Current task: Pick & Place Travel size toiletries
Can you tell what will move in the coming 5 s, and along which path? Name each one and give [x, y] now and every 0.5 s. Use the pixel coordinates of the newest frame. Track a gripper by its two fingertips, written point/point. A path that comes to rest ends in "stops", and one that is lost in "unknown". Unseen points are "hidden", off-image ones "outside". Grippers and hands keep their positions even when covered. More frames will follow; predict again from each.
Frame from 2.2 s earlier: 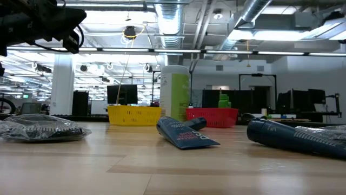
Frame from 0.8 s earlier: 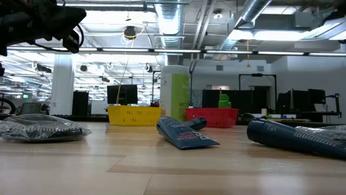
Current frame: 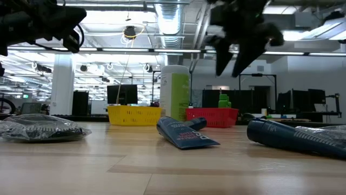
small dark blue tube: [191, 125] [191, 125] [191, 125] [190, 117] [195, 70] [215, 19] hidden hidden hidden hidden hidden
robot's right gripper: [231, 78]/[217, 76] [200, 106]/[187, 104] [209, 131]/[196, 130] [202, 130]/[196, 129] [205, 77]/[199, 78] [277, 4]/[266, 13] outside outside outside outside outside

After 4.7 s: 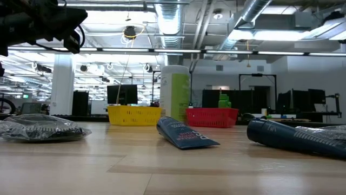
dark blue tube with white text: [297, 139] [297, 139] [297, 139] [297, 139] [297, 139] [297, 139] [299, 137] [295, 114] [302, 68] [344, 30] hidden
robot's left gripper: [88, 15]/[87, 14] [88, 13]/[87, 13] [88, 13]/[87, 12] [87, 12]/[87, 11] [87, 11]/[87, 10] [89, 15]/[88, 14] [90, 17]/[89, 16] [90, 16]/[89, 15] [89, 14]/[89, 13] outside outside
robot's right gripper: outside outside/[323, 43] [279, 75]/[275, 87] [243, 96]/[247, 105] [244, 108]/[259, 114] [254, 148]/[268, 144] [258, 146]/[265, 144] [246, 123]/[252, 124] [257, 46]/[264, 54] [335, 17]/[343, 24] outside

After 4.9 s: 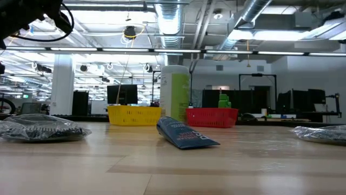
dark blue tube with red lettering: [184, 134] [184, 134] [184, 134] [184, 134] [184, 134] [184, 134] [184, 134] [186, 134] [205, 133] [217, 133] [217, 133]
robot's left gripper: outside outside outside outside outside [82, 37]/[81, 37] stops
robot's right gripper: outside outside outside outside outside outside [166, 17]/[191, 42] [154, 94]/[185, 110] [145, 114]/[174, 121] [193, 104]/[215, 99] [202, 119]/[227, 111]

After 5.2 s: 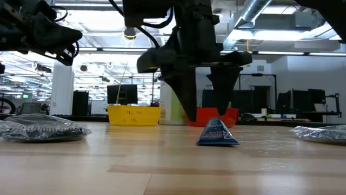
dark blue tube with red lettering: [217, 133] [217, 133] [230, 134] [234, 135] [251, 109] [299, 59] [319, 65] [314, 113] [310, 142] [309, 137] [310, 128]
robot's right gripper: [195, 121]/[221, 115] [197, 123]/[223, 117] [205, 144]/[232, 136] [198, 146]/[211, 144] [192, 123]/[204, 124] [282, 43]/[290, 49] [296, 44]/[301, 46] [287, 86]/[308, 88] [291, 148]/[327, 150] [292, 148]/[307, 149] [293, 91]/[302, 95]

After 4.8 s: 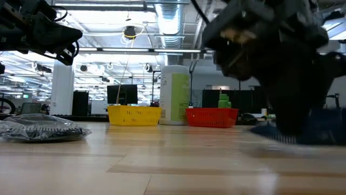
robot's left gripper: [82, 35]/[81, 34] [82, 35]/[81, 34] [82, 35]/[81, 34] [82, 35]/[81, 34] [82, 35]/[81, 34] [82, 35]/[81, 34] [82, 35]/[81, 34] [83, 30]/[83, 29] [82, 7]/[81, 6] [84, 4]/[83, 3] [90, 13]/[86, 3]
robot's right gripper: [292, 136]/[302, 137] outside outside outside outside [326, 24]/outside outside/[263, 10] outside outside [300, 58]/[304, 65] [319, 89]/[336, 99]

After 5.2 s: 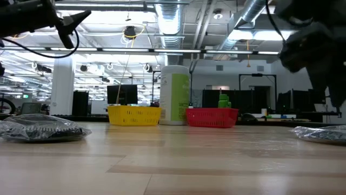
plastic-wrapped folding mirror brush: [325, 134] [325, 135] [324, 135] [304, 126] [242, 89] [219, 55] [219, 54] [219, 52] [218, 51] [218, 49] [211, 40]
robot's left gripper: [92, 11]/outside [100, 13]/outside [101, 13]/outside [103, 15]/outside [136, 8]/outside [170, 18]/outside [191, 35]/[190, 15] [207, 34]/[205, 14] [213, 37]/[211, 17] [213, 34]/[212, 21] [212, 28]/[212, 28]
robot's right gripper: [318, 95]/[336, 106] [328, 126]/outside [341, 131]/outside [315, 121]/[315, 121] [242, 70]/[242, 70] [229, 42]/[229, 42] [229, 41]/[229, 41] [229, 40]/[229, 40] [227, 39]/[227, 39] [225, 36]/[225, 36] [224, 35]/[224, 35]

